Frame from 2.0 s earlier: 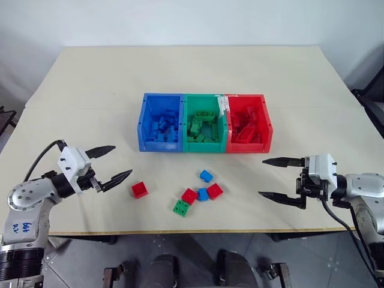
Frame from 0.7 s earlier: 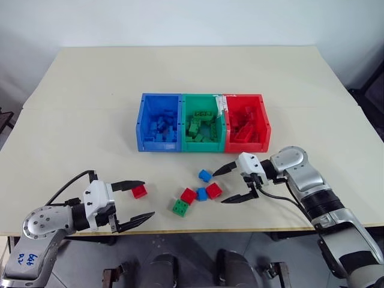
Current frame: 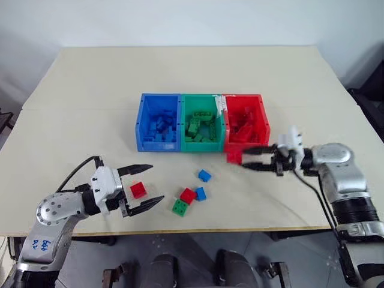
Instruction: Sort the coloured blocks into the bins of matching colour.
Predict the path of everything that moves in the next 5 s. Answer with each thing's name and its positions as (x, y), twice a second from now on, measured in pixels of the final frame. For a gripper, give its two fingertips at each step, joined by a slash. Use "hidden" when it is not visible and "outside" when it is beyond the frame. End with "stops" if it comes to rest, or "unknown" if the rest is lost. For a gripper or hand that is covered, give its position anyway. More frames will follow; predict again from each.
red block: (235, 156) (241, 116) (243, 119) (242, 118) (239, 118) (238, 118) (233, 116) hidden hidden (238, 118) (237, 118)
blue block: (205, 176) (205, 176) (208, 176) (206, 176) (205, 176) (205, 171) (155, 114) (152, 121) stops
left gripper: (153, 166)/(164, 196) (164, 154)/(175, 183) (171, 161)/(179, 190) (149, 170)/(160, 198) (137, 176)/(151, 203) (134, 169)/(151, 194) (118, 159)/(139, 181) (119, 157)/(140, 178) (130, 163)/(147, 186) (141, 169)/(153, 195) (140, 177)/(152, 204)
right gripper: (242, 151)/(241, 165) (260, 106)/(246, 123) (278, 149)/(270, 176) (235, 155)/(228, 180) (205, 160)/(199, 182) (206, 166)/(203, 175) (158, 110)/(151, 121) (178, 106)/(171, 135) (190, 134)/(187, 163) (202, 163)/(204, 192) (199, 183)/(202, 206)

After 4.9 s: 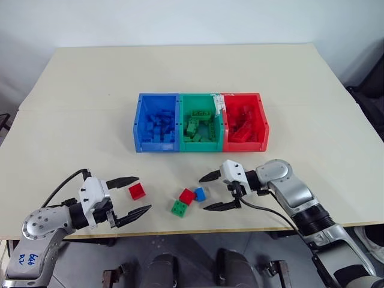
red block: (237, 118) (235, 117) (230, 116) (229, 116) (229, 116) (233, 117) (238, 118) (239, 118) (243, 118) hidden (237, 117)
blue block: (200, 194) (196, 186) (189, 155) (176, 145) (164, 135) (159, 129) (164, 128) (165, 128) hidden hidden hidden
red block: (187, 197) (181, 194) (173, 191) (173, 191) (172, 191) (175, 191) (177, 189) (177, 185) (211, 135) (246, 114) (249, 119)
left gripper: (140, 178)/(152, 205) (135, 173)/(150, 198) (119, 163)/(138, 186) (118, 164)/(133, 188) (116, 166)/(128, 191) (139, 167)/(146, 195) (178, 172)/(175, 199) (185, 178)/(183, 194) (216, 128)/(221, 142) (240, 94)/(252, 114) (206, 105)/(216, 132)
right gripper: (199, 181)/(203, 208) (199, 179)/(199, 193) (200, 151)/(197, 166) (221, 155)/(218, 176) (242, 160)/(239, 187) (255, 166)/(252, 196) (253, 171)/(250, 203) (255, 172)/(250, 203) (279, 154)/(262, 178) (299, 143)/(270, 161) (281, 143)/(258, 165)

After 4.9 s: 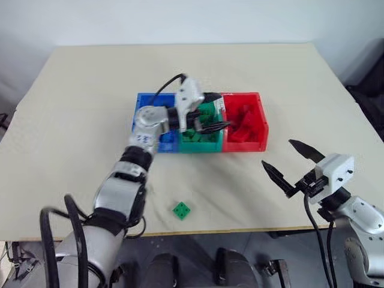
green block: (181, 211) (182, 209) (182, 209) (182, 209) (183, 206) (190, 155) (196, 149) (202, 143) (207, 137) stops
red block: hidden (138, 190) hidden (137, 191) (137, 190) (139, 189) (139, 189) (138, 190) (138, 190) (149, 172) (160, 154)
left gripper: (223, 95)/(232, 122) (141, 143)/(152, 169) (152, 174)/(156, 204) (191, 189)/(182, 220) (194, 200)/(185, 218) (196, 148)/(197, 164) (160, 159)/(167, 178) (124, 171)/(136, 193) (103, 178)/(118, 202) (132, 164)/(143, 182) (161, 149)/(168, 162)
right gripper: (289, 140)/(262, 160) (253, 155)/(244, 184) (248, 171)/(247, 203) (261, 184)/(260, 216) (266, 189)/(263, 223) (273, 157)/(257, 183) (255, 159)/(245, 188) (237, 161)/(233, 192) (223, 165)/(224, 197) (235, 167)/(232, 198) (247, 169)/(241, 199)

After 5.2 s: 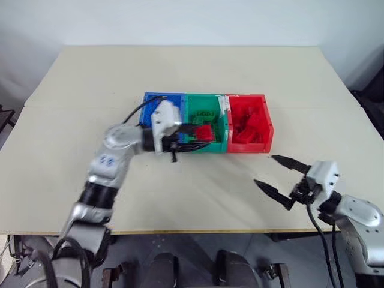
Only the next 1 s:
red block: (204, 133) (245, 114) (236, 114)
left gripper: (205, 128)/(211, 143) (242, 109)/(252, 125) (199, 113)/(206, 140)
right gripper: (271, 156)/(254, 179) (289, 164)/(262, 184) (270, 149)/(248, 172)

